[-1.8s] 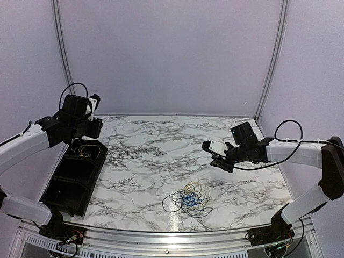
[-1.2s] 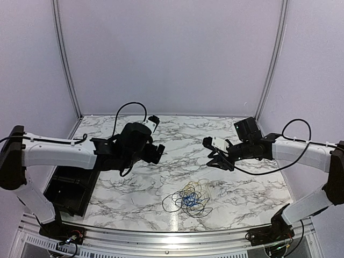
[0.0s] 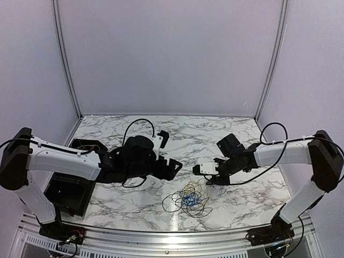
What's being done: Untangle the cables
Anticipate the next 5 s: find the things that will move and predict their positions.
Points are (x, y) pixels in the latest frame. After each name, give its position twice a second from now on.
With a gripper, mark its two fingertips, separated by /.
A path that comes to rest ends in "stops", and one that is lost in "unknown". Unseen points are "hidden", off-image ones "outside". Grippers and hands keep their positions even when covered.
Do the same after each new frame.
yellow cable: (198, 190) (196, 190) (197, 168) (213, 156) (206, 149) (192, 148) (191, 156) (194, 164) (193, 166) (175, 163) (130, 156)
robot's left gripper: (164, 159)/(182, 166) (160, 158)/(178, 163) (174, 155)/(190, 162) (198, 167)/(209, 174) (179, 171)/(191, 177) (152, 160)/(168, 163) (175, 155)/(191, 163) (187, 162)/(200, 171) (192, 161)/(193, 162) (168, 134)/(168, 134) (103, 121)/(103, 121)
robot's right gripper: (207, 183)/(207, 175) (206, 170)/(206, 170) (206, 136)/(206, 136) (210, 113)/(210, 113) (214, 121)/(214, 121) (212, 127)/(212, 127) (207, 147)/(207, 147) (204, 153)/(204, 153) (206, 153)/(206, 152) (207, 162)/(210, 153) (208, 161)/(211, 152)

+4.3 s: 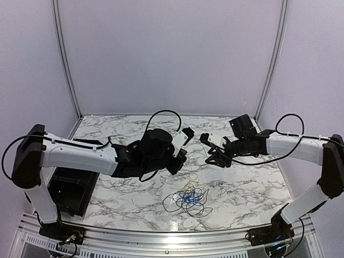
yellow cable: (192, 166) (147, 159) (102, 151) (81, 150) (84, 152) stops
robot's left gripper: (185, 152)/(185, 152) (128, 121)/(129, 121) (82, 127)/(82, 127) (78, 140)/(78, 140) (91, 149)/(91, 149) (80, 151)/(80, 151) (80, 150)/(85, 152) (68, 137)/(85, 142) (67, 142)/(83, 144) (75, 149)/(86, 150) (74, 128)/(90, 129)

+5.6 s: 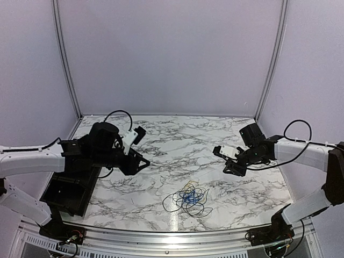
yellow cable: (189, 191) (189, 191) (189, 191) (189, 190) (190, 186) (189, 168) (193, 145) (204, 101) (211, 97) (232, 85) (211, 139)
blue cable: (191, 198) (191, 198) (191, 198) (191, 198) (191, 197) (190, 195) (189, 188) (192, 187) stops
black cable: (188, 203) (188, 203) (188, 203) (188, 203) (188, 202) (187, 200) (186, 196) (188, 194) stops
robot's left gripper: (142, 157)/(149, 163) (153, 157)/(165, 164) (151, 154)/(165, 159) (154, 153)/(166, 157) (157, 155)/(170, 162) (168, 151)/(180, 162) (188, 154)/(195, 158) (188, 166)/(194, 168) (169, 158)/(179, 161) (152, 158)/(165, 161) (160, 139)/(175, 146)
robot's right gripper: (224, 172)/(226, 165) (211, 182)/(211, 174) (204, 188)/(203, 180) (202, 189)/(201, 183) (198, 173)/(198, 173) (198, 149)/(198, 149) (198, 118)/(198, 118) (223, 63)/(223, 63) (235, 64)/(235, 64) (239, 68)/(239, 68) (220, 121)/(220, 121)

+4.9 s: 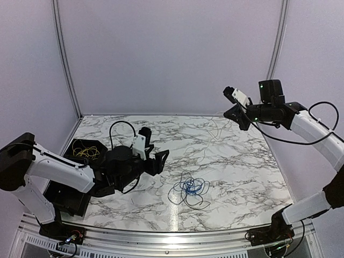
yellow cable: (214, 133) (205, 149) (200, 153) (188, 146) (149, 116) (110, 123) (85, 132) (81, 129) (83, 137) (85, 146) (86, 150)
robot's left gripper: (154, 147)/(169, 152) (186, 130)/(197, 140) (193, 142)/(197, 149) (187, 134)/(187, 135) (141, 102)/(142, 103) (99, 109)/(99, 110) (75, 113)/(75, 113) (69, 106)/(69, 106) (71, 121)/(72, 121) (73, 138)/(73, 138) (73, 148)/(73, 148)
robot's right gripper: (225, 115)/(225, 115) (208, 137)/(208, 137) (206, 137)/(206, 137) (208, 143)/(209, 134) (210, 161)/(212, 151) (206, 166)/(208, 155) (207, 166)/(209, 154) (208, 166)/(209, 155) (208, 166)/(210, 155) stops

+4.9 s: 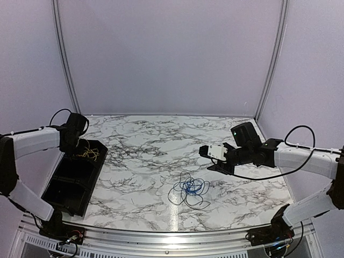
blue cable: (191, 187) (191, 187) (191, 187) (191, 187) (191, 187) (191, 187) (191, 187) (192, 186) (194, 181) (201, 172) (204, 151)
black cable: (188, 193) (188, 193) (188, 193) (188, 193) (188, 193) (188, 193) (188, 193) (188, 193) (191, 191) (199, 186) (204, 180)
robot's left gripper: (73, 147)/(73, 147) (76, 152)/(76, 152) (75, 148)/(80, 149) (69, 132)/(77, 131) (133, 145)/(141, 149) (140, 151)/(152, 154) (121, 151)/(141, 151) (131, 153)/(150, 155) (171, 156)/(185, 162) (190, 154)/(200, 157) (187, 167)/(196, 169)
robot's right gripper: (208, 168)/(210, 157) (208, 170)/(209, 159) (208, 171)/(209, 160) (207, 172)/(209, 162) (205, 176)/(206, 166) (200, 180)/(201, 171) (197, 180)/(198, 173) (198, 178)/(198, 177) (196, 162)/(196, 162) (201, 155)/(201, 155) (211, 100)/(211, 100)

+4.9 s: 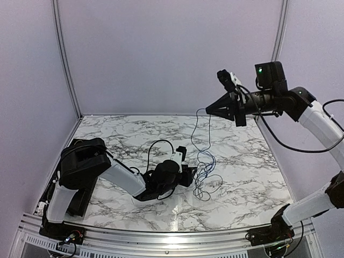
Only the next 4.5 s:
blue cable: (204, 156) (205, 132) (200, 158) (200, 151) (215, 129) (206, 142) (202, 156) (200, 163) stops
black cable: (205, 185) (200, 159) (193, 175) (190, 177) (197, 173) (194, 170) (191, 169) stops
robot's left gripper: (187, 167)/(196, 169) (180, 168)/(191, 170) (174, 150)/(188, 155) (197, 141)/(206, 142) (201, 160)/(208, 160) (180, 162)/(190, 162) (158, 144)/(171, 148) (180, 127)/(190, 137) (186, 136)/(193, 144) (182, 135)/(187, 143)
robot's right gripper: (207, 110)/(207, 110) (221, 83)/(221, 83) (210, 124)/(210, 124) (214, 108)/(214, 108) (246, 40)/(246, 40) (215, 98)/(215, 98) (212, 120)/(212, 120) (208, 130)/(208, 130) (207, 133)/(207, 133) (206, 133)/(206, 133)

